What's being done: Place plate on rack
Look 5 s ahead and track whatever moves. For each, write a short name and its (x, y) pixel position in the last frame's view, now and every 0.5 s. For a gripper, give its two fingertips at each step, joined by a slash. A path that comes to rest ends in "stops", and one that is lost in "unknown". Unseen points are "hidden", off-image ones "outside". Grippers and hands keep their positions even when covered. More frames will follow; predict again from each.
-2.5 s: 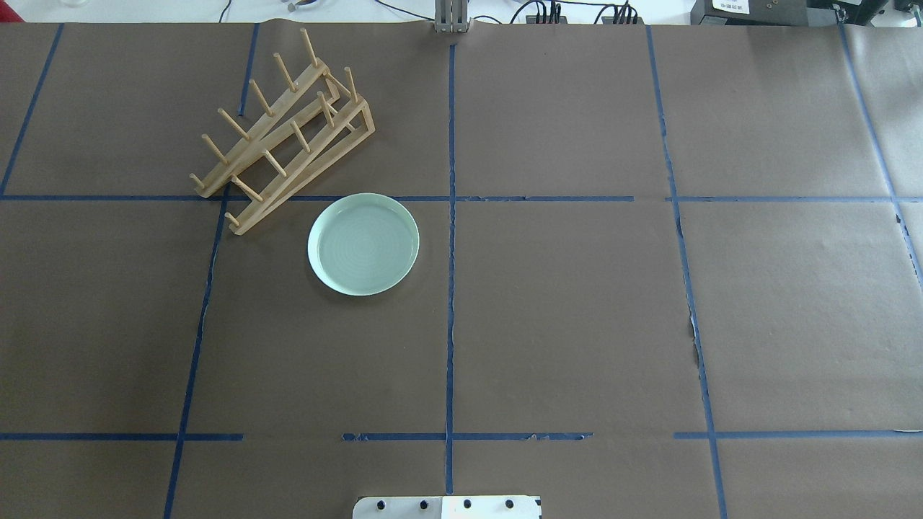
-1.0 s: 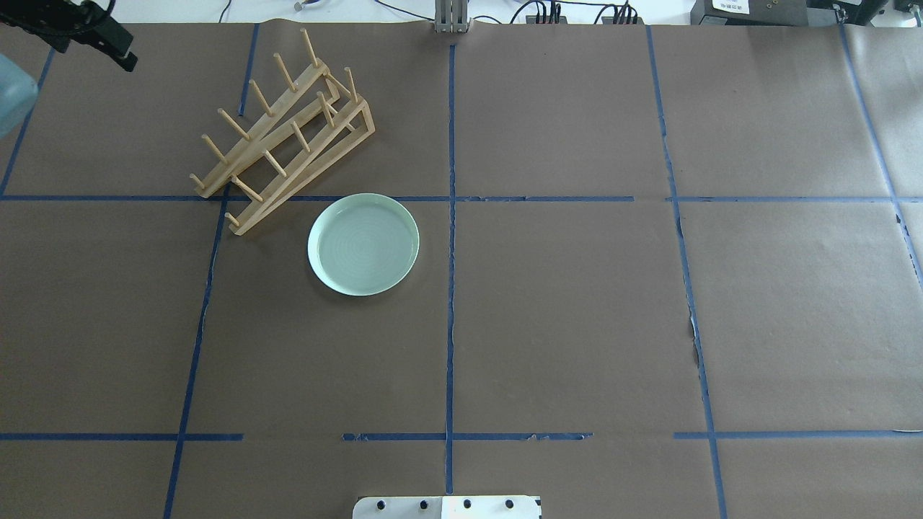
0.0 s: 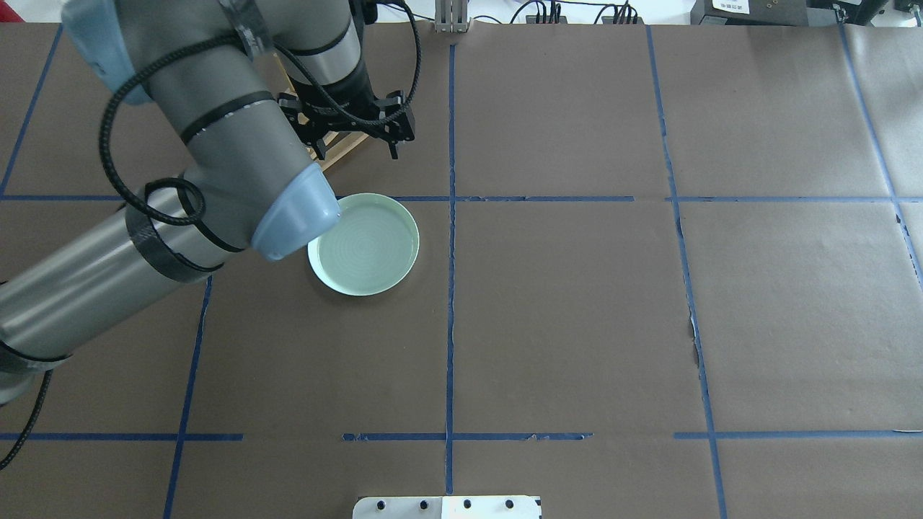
pale green plate: (363, 245) (363, 245) (363, 245) (363, 245) (362, 244) (361, 242) (358, 244) (360, 251) (357, 238) (333, 191) (301, 116)
robot's left gripper: (326, 156)/(392, 156) (377, 223)/(434, 222) (381, 248)/(433, 247) (382, 255)/(430, 255) (391, 256)/(424, 256) (400, 257)/(419, 257) (403, 259)/(418, 259) (410, 259)/(417, 259) (417, 247)/(419, 247) (397, 186)/(399, 186) (354, 75)/(356, 74)

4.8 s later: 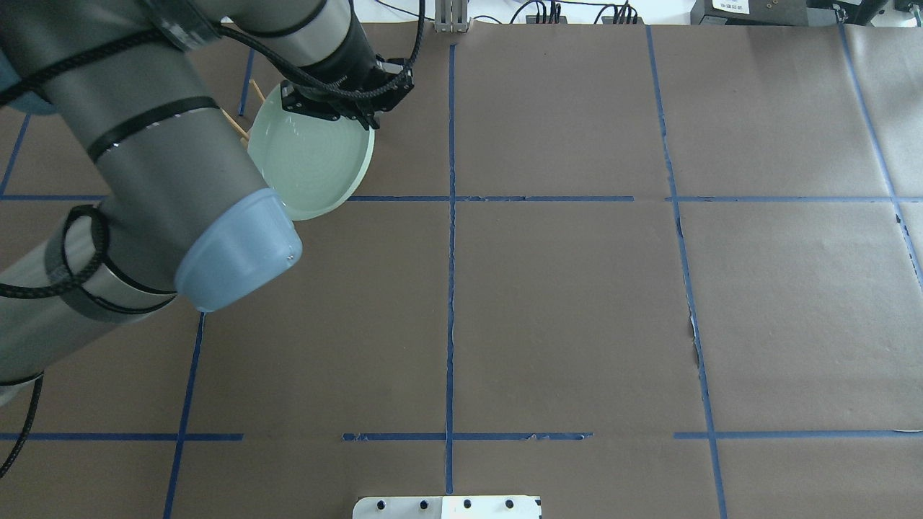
pale green plate: (310, 148) (288, 74) (280, 12) hidden hidden hidden (294, 35) (310, 55) (310, 61) (313, 59) (321, 53)
robot's left gripper: (373, 126)/(375, 126) (329, 15)/(331, 14) outside outside outside outside outside (286, 5)/(286, 3) (289, 17)/(289, 16) (292, 15)/(292, 13) (299, 6)/(299, 4)

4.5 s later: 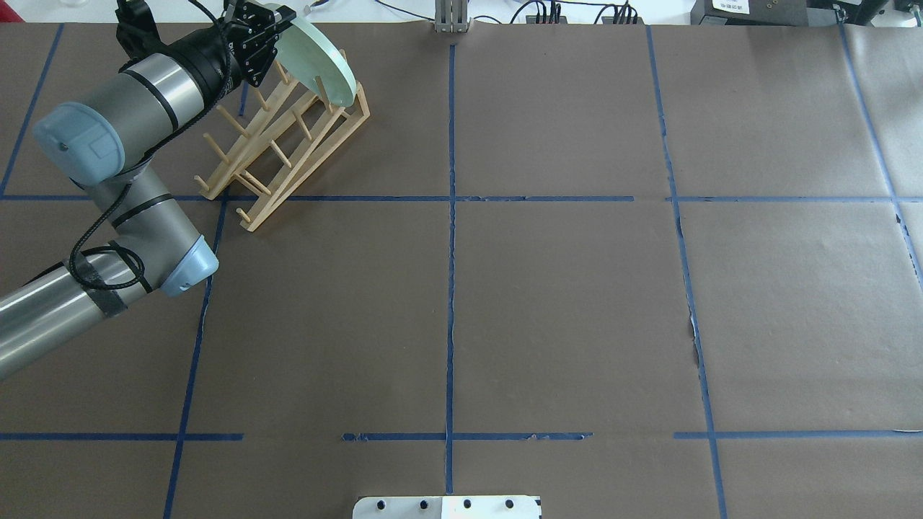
robot's left gripper: (293, 15)/(292, 13) (299, 6)/(299, 4) outside outside (285, 3)/(285, 2) (283, 16)/outside (271, 26)/outside (248, 25)/outside (153, 55)/(199, 42) (52, 59)/(111, 76) outside/(14, 81)

